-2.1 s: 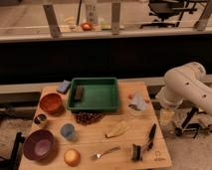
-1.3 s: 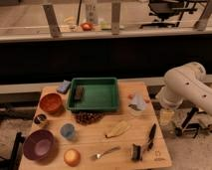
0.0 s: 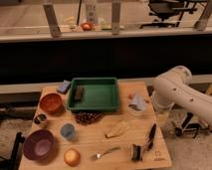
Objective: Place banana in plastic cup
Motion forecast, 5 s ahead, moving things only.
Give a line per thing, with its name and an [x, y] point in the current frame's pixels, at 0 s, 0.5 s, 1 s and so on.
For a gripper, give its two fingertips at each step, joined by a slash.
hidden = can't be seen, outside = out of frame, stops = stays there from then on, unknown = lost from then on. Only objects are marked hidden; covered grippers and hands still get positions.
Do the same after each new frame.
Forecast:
robot's right gripper: [161, 124]/[150, 101] [155, 125]/[143, 103] [147, 126]/[135, 105] [142, 126]/[129, 106] [134, 126]/[121, 107] [129, 126]/[115, 108] [127, 125]/[113, 108] [126, 125]/[112, 108] [126, 128]/[111, 111] [125, 132]/[109, 115] [125, 135]/[110, 119]

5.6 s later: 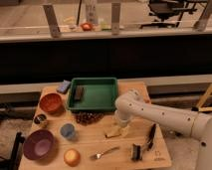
yellow banana: [118, 130] [115, 128] [112, 126] [109, 124] [107, 122] [103, 121] [98, 121] [94, 121] [89, 121] [84, 121] [79, 121]
robot's right gripper: [123, 134]/[114, 124] [120, 130]/[119, 129] [121, 127]/[120, 126] [123, 120]/[121, 118] [116, 121]/[114, 119] [105, 121]/[104, 120] [94, 121]/[93, 120] [85, 120]/[84, 119] [79, 121]/[78, 120] [76, 121]/[74, 120] [73, 121]/[71, 120]

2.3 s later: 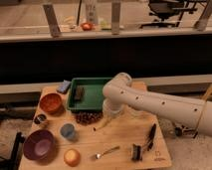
yellow banana: [105, 121] [100, 121] [95, 121] [91, 121] [86, 121] [81, 121] [76, 121] [72, 121] [67, 121] [63, 125] [61, 130]
robot's right gripper: [110, 120]/[109, 119] [100, 121]/[98, 120] [89, 120]/[87, 119] [81, 120]/[80, 120] [76, 121]/[74, 121] [74, 120]/[72, 120] [72, 121]/[71, 120] [70, 120]/[69, 120] [69, 120]/[67, 119] [68, 121]/[66, 120] [66, 127]/[64, 126]

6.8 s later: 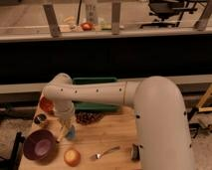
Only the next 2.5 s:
robot's right gripper: [73, 129]/[62, 127] [78, 129]/[55, 126] [79, 129]/[55, 125] [79, 128]/[56, 125] [79, 127]/[56, 124] [79, 125]/[55, 123]

